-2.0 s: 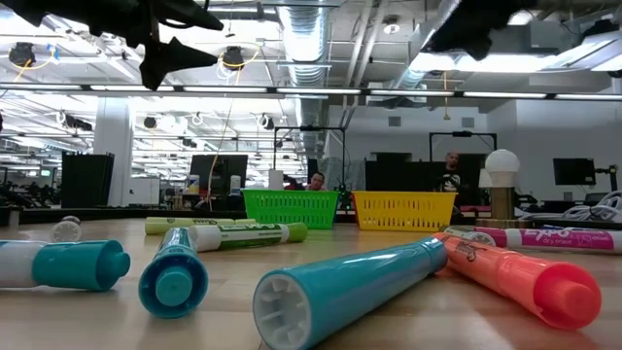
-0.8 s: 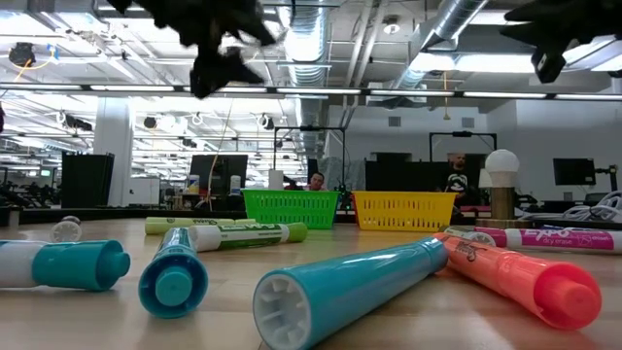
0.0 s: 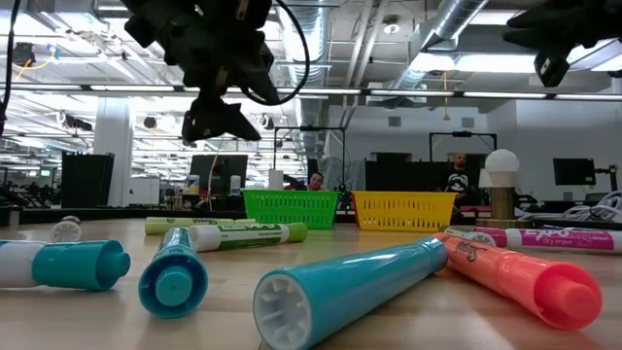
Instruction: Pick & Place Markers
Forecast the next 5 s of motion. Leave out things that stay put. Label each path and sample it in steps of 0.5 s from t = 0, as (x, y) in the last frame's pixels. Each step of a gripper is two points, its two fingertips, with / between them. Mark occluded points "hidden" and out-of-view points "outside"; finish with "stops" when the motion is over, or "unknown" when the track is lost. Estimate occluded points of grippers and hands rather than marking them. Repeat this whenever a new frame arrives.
robot's left gripper: (259, 139)/(274, 102) (254, 130)/(274, 96) (254, 186)/(273, 171) (255, 188)/(269, 178) (245, 218)/(256, 216) (241, 237)/(249, 238) (246, 236)/(254, 238) (247, 235)/(257, 238) (249, 235)/(257, 238) (261, 234)/(265, 235) (266, 232)/(269, 232)

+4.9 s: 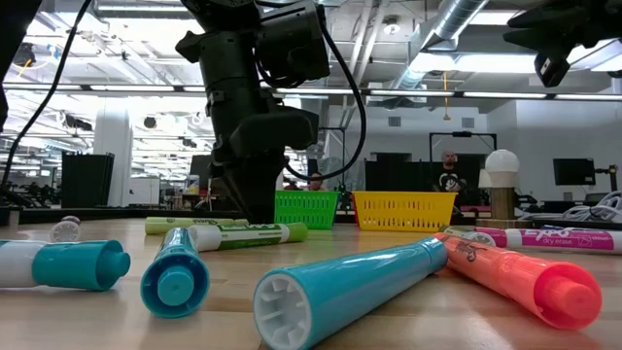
thin pink-capped marker: hidden (271, 165) (331, 12) hidden hidden hidden hidden (351, 2) (352, 3) (355, 14) (369, 62)
robot's left gripper: (265, 233)/(268, 233) (296, 160)/(299, 158) (343, 5)/(344, 0) outside outside outside outside outside outside outside outside
robot's right gripper: (508, 28)/(504, 38) (508, 28)/(504, 38) (501, 5)/(495, 17) outside/(434, 4) outside/(390, 9) outside/(350, 6) outside/(338, 11) outside/(337, 0) outside (338, 8)/(338, 12) (351, 67)/(352, 70)

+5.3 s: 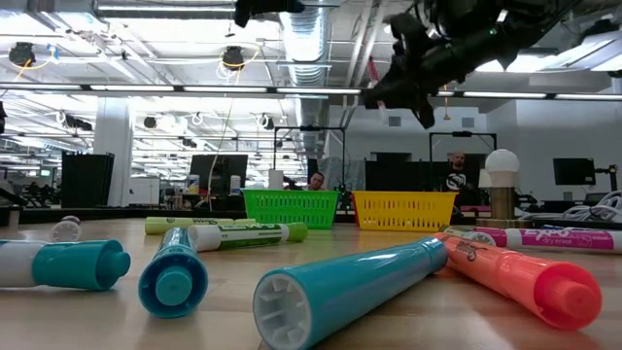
thin pink-capped marker: (377, 90) (389, 116) (400, 144) (407, 175) (408, 181) hidden hidden hidden hidden hidden hidden
robot's left gripper: (305, 9)/outside (279, 66)/(293, 47) (263, 74)/(277, 55) (262, 74)/(276, 55) (262, 74)/(276, 55) (263, 72)/(277, 52) (265, 64)/(277, 42) (265, 55)/(275, 28) (263, 46)/(271, 15) (263, 45)/(271, 14) (261, 31)/outside
robot's right gripper: (363, 100)/(364, 103) (391, 135)/(393, 136) (391, 158)/(392, 159) (397, 197)/(398, 196) (397, 196)/(398, 197) (396, 177)/(398, 179) (396, 108)/(397, 113) (415, 90)/(413, 101) (455, 151)/(448, 161) (506, 143)/(492, 156) (498, 111)/(490, 133)

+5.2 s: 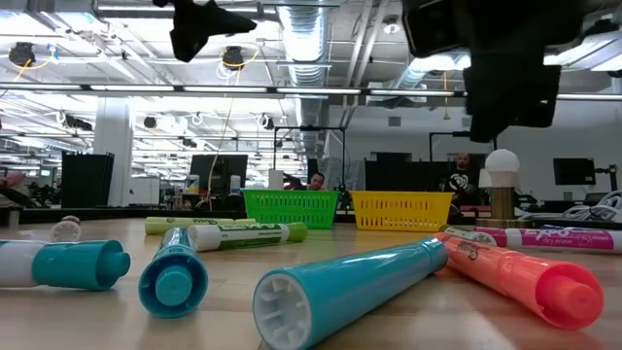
orange highlighter: (526, 279) (526, 279) (526, 279) (525, 279) (525, 279) (530, 277) (540, 273) (549, 270) (557, 266) (550, 270) (542, 281)
thick white marker with dark green cap: (467, 237) (467, 237) (467, 237) (471, 238) (476, 238) (482, 238) (488, 238) (494, 238) (495, 238) (491, 238) (487, 238)
magenta Expo marker: (549, 239) (549, 239) (549, 239) (550, 239) (551, 239) (553, 239) (556, 239) (558, 239) stops
robot's right gripper: (473, 116)/(475, 137) (414, 133)/(425, 149) (411, 172)/(427, 189) (422, 189)/(448, 211) (419, 197)/(447, 218) (431, 210)/(459, 228) (449, 217)/(475, 231) (475, 234)/(499, 244) (501, 261)/(521, 267) (509, 265)/(518, 267) (503, 263)/(508, 264)

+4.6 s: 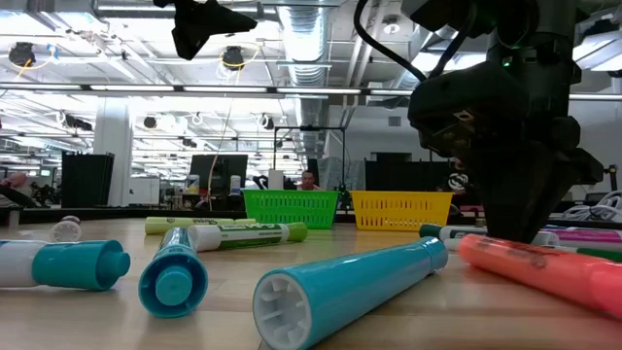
thin green-capped marker: (537, 253) (536, 254) (518, 229) (465, 119) (457, 77) (450, 35) (433, 42) (403, 122) (401, 163) hidden hidden
orange highlighter: (549, 271) (540, 283) (540, 278) (546, 272) (545, 273) stops
teal highlighter: (346, 290) (343, 290) (362, 292) (398, 296) (388, 295) (379, 294) (373, 294) stops
robot's left gripper: (259, 24)/outside (259, 24)/outside (259, 24)/outside (258, 25)/outside (259, 25)/outside (259, 25)/outside (260, 29)/outside (261, 34)/outside (263, 37)/(268, 5) stops
robot's right gripper: (509, 265)/(515, 267) (500, 260)/(505, 261) (459, 228)/(462, 230) (413, 129)/(415, 132) outside outside (389, 39)/(389, 43) (384, 111)/(385, 112) (378, 164)/(380, 164) (384, 204)/(385, 203) (384, 205)/(386, 205)

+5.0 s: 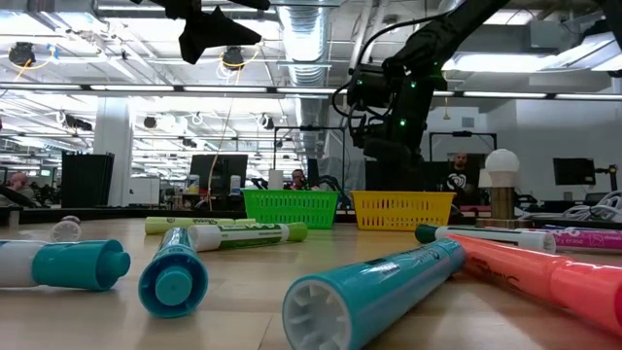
robot's right gripper: (384, 205)/(386, 205) (377, 189)/(380, 189) (360, 126)/(364, 128) (376, 75)/(378, 81) (454, 50)/(450, 58) (567, 36)/(559, 47) outside outside outside outside outside

